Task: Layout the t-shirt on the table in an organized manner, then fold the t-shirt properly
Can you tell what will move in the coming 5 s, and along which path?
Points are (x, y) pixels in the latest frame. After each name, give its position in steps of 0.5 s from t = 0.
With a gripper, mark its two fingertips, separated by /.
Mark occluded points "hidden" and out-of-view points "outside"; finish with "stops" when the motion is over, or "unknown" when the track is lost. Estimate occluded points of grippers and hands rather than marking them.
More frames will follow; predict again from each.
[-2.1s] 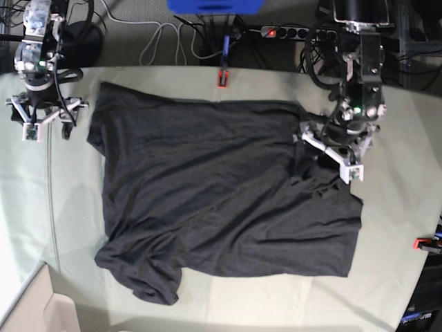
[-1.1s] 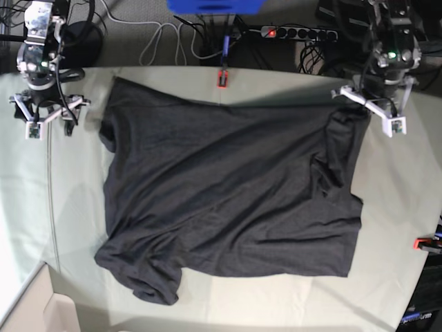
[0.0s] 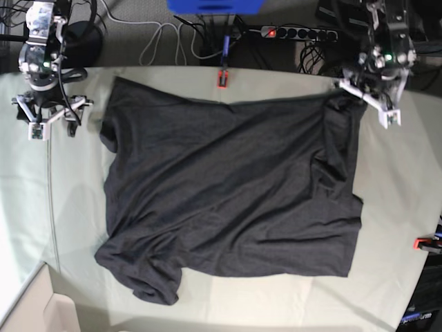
dark grey t-shirt: (224, 187) (225, 187) (230, 184) (231, 184) (232, 185) (234, 186) (235, 187) (232, 185) (223, 176) (222, 170) (222, 169)
robot's left gripper: (370, 96)/(355, 98) (371, 111)/(370, 111) (406, 107)/(405, 107) (408, 100)/(408, 100) (408, 101)/(408, 101) (409, 101)/(409, 102) (417, 121)/(417, 121) (425, 137)/(424, 137) (426, 126)/(425, 126) (415, 99)/(414, 99) (417, 110)/(416, 110)
robot's right gripper: (70, 133)/(43, 131) (70, 134)/(43, 131) (70, 133)/(43, 130) (112, 118)/(83, 121) (134, 94)/(105, 99) (121, 94)/(119, 94) (105, 140)/(103, 140) (76, 142)/(75, 143) (60, 106)/(59, 106) (70, 84)/(69, 85) (83, 95)/(80, 96)

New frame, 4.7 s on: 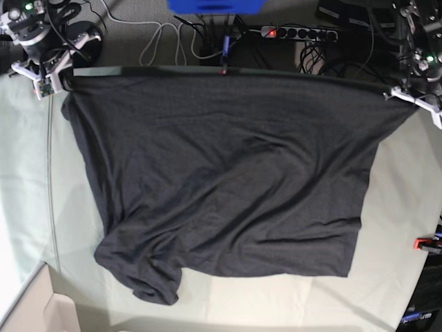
robot's left gripper: (416, 102)/(415, 102) (413, 114)/(413, 114) (414, 120)/(414, 120) (415, 126)/(415, 126) (415, 126)/(415, 126) (419, 138)/(419, 138) (420, 153)/(419, 153) (416, 149)/(415, 149) stops
robot's right gripper: (70, 85)/(69, 86) (86, 110)/(76, 115) (57, 101)/(37, 107) (82, 81)/(62, 88) (78, 83)/(73, 85) (67, 104)/(65, 105) (55, 129)/(54, 129) (71, 105)/(50, 111) (92, 86)/(71, 90) (86, 85)/(82, 86) (73, 94)/(73, 94)

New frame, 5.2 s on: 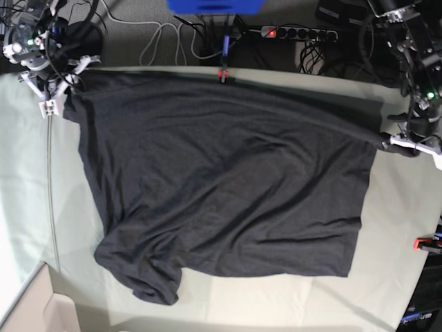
dark grey t-shirt: (218, 174) (218, 174) (218, 173) (218, 184) (214, 180) (213, 183) (218, 194) stops
robot's left gripper: (414, 149)/(414, 150) (414, 149)/(414, 150) (414, 149)/(414, 150) (415, 149)/(414, 149) (417, 136)/(417, 136) stops
robot's right gripper: (78, 86)/(71, 87) (92, 79)/(73, 82) (86, 76)/(85, 76) (56, 98)/(54, 98) (59, 85)/(57, 86) (43, 98)/(41, 98) (64, 130)/(62, 130) (81, 140)/(68, 143) (72, 127)/(52, 130) (69, 124)/(68, 124) (50, 110)/(49, 110)

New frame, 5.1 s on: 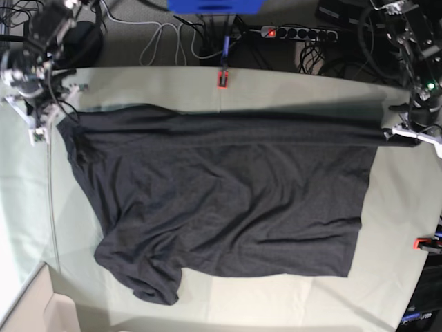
dark grey t-shirt: (218, 193) (218, 193) (215, 187) (210, 177) (211, 175) (212, 176) (212, 176) (212, 176) (212, 176) (215, 173) (217, 169)
robot's left gripper: (416, 138)/(415, 139) (416, 138)/(416, 139) (415, 138)/(414, 138) (414, 137)/(414, 137) (414, 138)/(413, 138) (414, 138)/(413, 138) (413, 137)/(413, 137) (413, 137)/(412, 137) (413, 137)/(412, 137) (411, 119)/(411, 119) (410, 113)/(410, 113)
robot's right gripper: (54, 112)/(53, 112) (70, 122)/(51, 123) (65, 117)/(63, 118) (46, 69)/(44, 69) (76, 41)/(75, 42) (92, 33)/(78, 38) (73, 79)/(53, 82) (76, 103)/(58, 106) (79, 104)/(61, 107) (64, 82)/(62, 82) (54, 81)/(53, 82)

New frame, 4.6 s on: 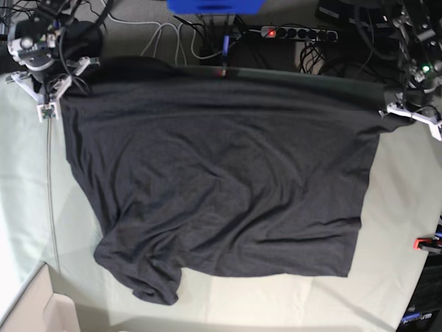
dark grey t-shirt: (216, 171) (217, 169) (218, 167) (212, 178) (207, 187) (206, 192) (206, 193) (207, 194) (207, 194) (208, 193) (213, 192)
robot's left gripper: (411, 116)/(410, 116) (411, 113)/(410, 113) (407, 97)/(407, 97) (407, 129)/(406, 130) (406, 153)/(405, 154) (401, 165)/(401, 166) (384, 179)/(383, 179) (381, 172)/(369, 179) (385, 138)/(363, 149) (372, 147)/(370, 148) (403, 152)/(401, 153)
robot's right gripper: (60, 88)/(59, 88) (49, 79)/(48, 79) (45, 86)/(43, 86) (48, 109)/(47, 109) (50, 132)/(49, 132) (54, 151)/(53, 151) (57, 159)/(56, 159) (57, 163)/(42, 161) (59, 153)/(43, 151) (60, 141)/(44, 140) (58, 119)/(41, 117)

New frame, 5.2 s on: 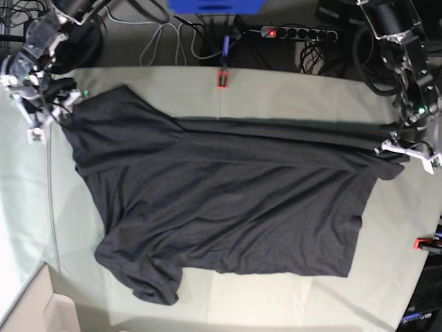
dark grey t-shirt: (215, 191) (216, 190) (218, 191) (222, 194) (223, 195) (224, 195) (224, 195) (223, 191) (221, 183) (220, 178) (216, 186)
robot's left gripper: (404, 151)/(403, 151) (403, 145)/(401, 146) (403, 145)/(402, 146) (402, 144)/(400, 145) (400, 144)/(398, 145) (400, 144)/(398, 145) (399, 145)/(398, 146) (399, 144)/(397, 145) (405, 132)/(403, 133) (415, 129)/(414, 130) (418, 151)/(416, 151)
robot's right gripper: (69, 111)/(52, 110) (75, 114)/(59, 113) (57, 134)/(56, 133) (75, 193)/(74, 193) (111, 212)/(109, 213) (119, 208)/(98, 212) (95, 137)/(75, 140) (91, 133)/(89, 133) (72, 107)/(70, 108) (47, 101)/(46, 101) (35, 117)/(33, 117)

